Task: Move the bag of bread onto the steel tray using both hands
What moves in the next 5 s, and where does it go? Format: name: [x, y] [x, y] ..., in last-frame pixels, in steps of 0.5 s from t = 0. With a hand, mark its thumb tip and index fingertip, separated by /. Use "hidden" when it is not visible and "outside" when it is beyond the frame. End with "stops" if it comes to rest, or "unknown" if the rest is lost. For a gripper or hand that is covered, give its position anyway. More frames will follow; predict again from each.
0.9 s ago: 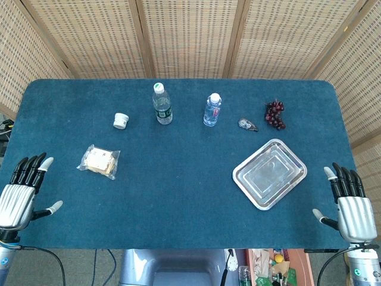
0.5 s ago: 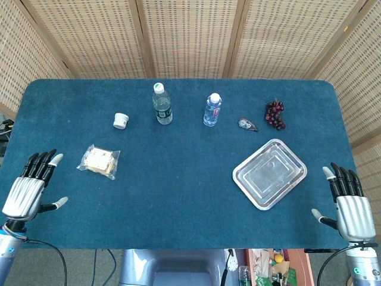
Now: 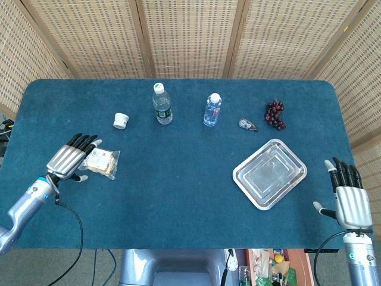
clear bag of bread: [99, 161] [99, 161] [128, 164] [181, 178] [199, 184] [200, 184] [200, 184] [200, 185] [235, 169] [253, 171] [260, 175]
left robot hand: [87, 177]/[101, 141] [98, 175]/[117, 142] [126, 174]/[141, 150] [173, 185]/[193, 161] [137, 163]/[148, 124] [86, 171]/[79, 127] [67, 179]/[55, 134] [66, 177]/[54, 133] [70, 179]/[59, 135] [73, 182]/[63, 137] [74, 183]/[65, 138]
right robot hand: [314, 203]/[326, 161] [318, 200]/[331, 159] [318, 200]/[331, 159] [320, 201]/[334, 159] [297, 198]/[297, 157] [248, 203]/[226, 173] [209, 201]/[185, 175] [203, 201]/[184, 176] [236, 183]/[220, 160] [254, 178]/[238, 151] [261, 179]/[245, 148]

